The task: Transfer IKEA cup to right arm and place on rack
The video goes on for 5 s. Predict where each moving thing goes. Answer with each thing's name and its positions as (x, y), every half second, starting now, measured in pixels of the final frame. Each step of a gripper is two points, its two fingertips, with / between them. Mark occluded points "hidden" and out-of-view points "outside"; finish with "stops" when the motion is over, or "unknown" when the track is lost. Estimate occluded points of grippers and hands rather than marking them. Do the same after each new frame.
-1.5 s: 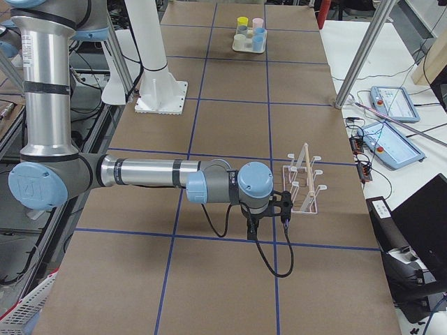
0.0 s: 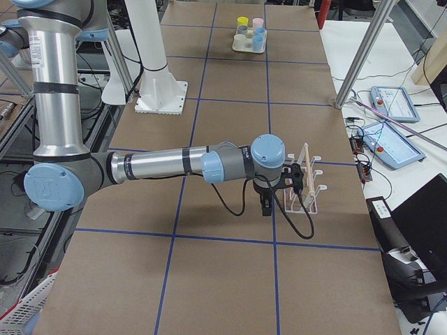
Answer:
yellow cup: (242, 23) (242, 23) (242, 23) (242, 23) (242, 23) (242, 23) (244, 15) (245, 6) (254, 3) (266, 2) (267, 16)
robot's left gripper: outside (245, 2)/(246, 7) (243, 12)/(244, 17) (242, 16)/(243, 20) (242, 18)/(243, 22) (242, 20)/(242, 20) (244, 15)/(244, 15) (246, 0)/(246, 1) outside outside (266, 17)/(266, 17)
robot's right gripper: (263, 186)/(265, 210) (264, 175)/(266, 199) (266, 159)/(267, 182) (267, 155)/(268, 178) (266, 153)/(268, 176) (268, 147)/(269, 169) (271, 136)/(272, 158) (271, 127)/(272, 148) (272, 121)/(273, 142) (276, 109)/(276, 128) (278, 99)/(279, 117)

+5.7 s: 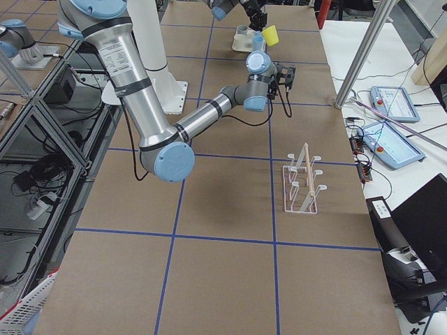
yellow cup: (270, 36) (273, 28) (273, 27) (271, 31) (269, 34) (267, 35) (265, 36) (268, 40) (285, 52) (302, 63) (309, 85)
robot's left gripper: (265, 35)/(266, 35) (267, 33)/(267, 33) (270, 25)/(270, 25) (267, 32)/(267, 32) (263, 37)/(263, 36) (261, 38)/(261, 38) (258, 40)/(259, 40) (256, 42)/(259, 38) (251, 45)/(261, 29) (253, 48)/(261, 32) (256, 54)/(261, 43)
robot's right gripper: (280, 75)/(276, 94) (274, 50)/(269, 69) (270, 33)/(264, 52) (270, 30)/(264, 49) (271, 29)/(265, 48) (272, 30)/(265, 49) (272, 31)/(265, 49) (273, 35)/(267, 48) (282, 35)/(276, 48) (305, 48)/(302, 63) (326, 78)/(325, 94)

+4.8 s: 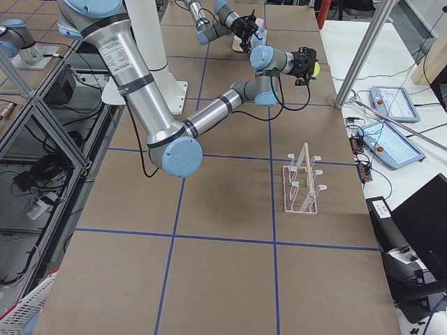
yellow cup: (310, 69) (307, 101) (304, 133) (301, 166) (298, 170) (296, 173) (295, 175) (296, 178) (297, 180) (296, 185) (293, 191)
robot's left gripper: (255, 52)/(261, 38) (256, 54)/(260, 46) (254, 53)/(259, 47) (254, 54)/(258, 48) stops
robot's right gripper: (316, 61)/(314, 77) (331, 100)/(330, 115) (322, 134)/(323, 147) (311, 160)/(311, 173) (305, 164)/(305, 176) (304, 166)/(304, 177) (305, 168)/(305, 180) (307, 170)/(307, 181) (307, 173)/(307, 184) (306, 176)/(306, 188) (305, 178)/(305, 194)

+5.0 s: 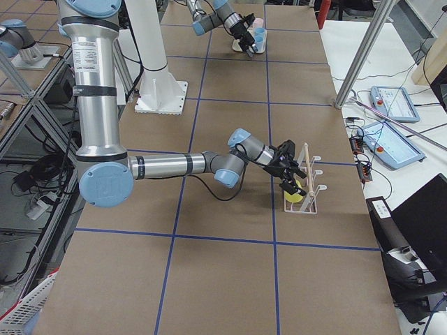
robot's left gripper: (252, 56)/(257, 51) (252, 55)/(257, 50) (255, 41)/(259, 37) (258, 20)/(261, 21) (255, 9)/(256, 11) (255, 2)/(256, 7) (250, 7)/(251, 12) (243, 17)/(244, 22) (240, 23)/(241, 28) (240, 27)/(240, 27) (241, 18)/(241, 18)
robot's right gripper: (305, 178)/(305, 194) (309, 174)/(309, 191) (312, 150)/(313, 170) (298, 109)/(297, 131) (282, 81)/(278, 102) (272, 70)/(267, 90) (267, 69)/(262, 89) stops

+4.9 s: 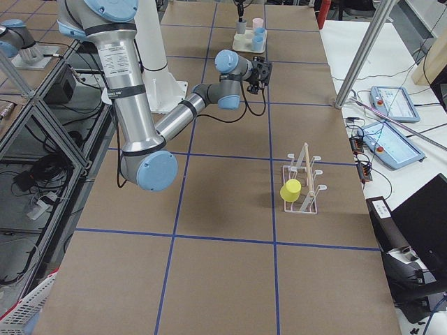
grey cup: (241, 27) (250, 20) (258, 14) (266, 12) (269, 26) (265, 29) (261, 33) (257, 36) (257, 41) (255, 45) (252, 47)
robot's left gripper: (241, 21)/(241, 21) (244, 4)/(244, 4) outside (264, 5)/(264, 5) (265, 24)/(265, 24) (259, 33)/(260, 33) (254, 35)/(254, 34) (252, 38)/(252, 38) (251, 44)/(251, 44) (249, 48)/(249, 47) (246, 51)/(246, 50)
robot's right gripper: (265, 68)/(261, 88) (265, 68)/(261, 87) (265, 67)/(261, 87) (265, 64)/(260, 84) (265, 60)/(259, 80) (264, 59)/(258, 78) (259, 51)/(252, 69) (258, 44)/(251, 61) stops

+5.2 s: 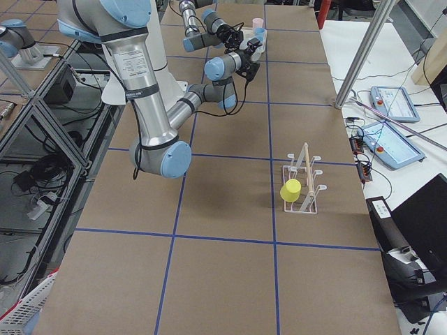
grey cup: (251, 48) (251, 49) (255, 53) (267, 66) (279, 78) (287, 95) (285, 125) (285, 141) (287, 146) (290, 152) (294, 155)
robot's left gripper: (244, 52)/(245, 52) (243, 53)/(243, 53) (240, 55)/(246, 44) (239, 56)/(248, 39) (243, 57)/(250, 40) (249, 53)/(254, 41) (254, 49)/(260, 42) stops
robot's right gripper: (261, 44)/(253, 60) (260, 45)/(254, 57) (261, 45)/(255, 57) (268, 47)/(264, 60) (287, 59)/(284, 74) (297, 91)/(296, 107) (296, 121)/(295, 136) (295, 142)/(295, 156) (296, 145)/(296, 158) (301, 145)/(301, 157) (304, 147)/(305, 159)

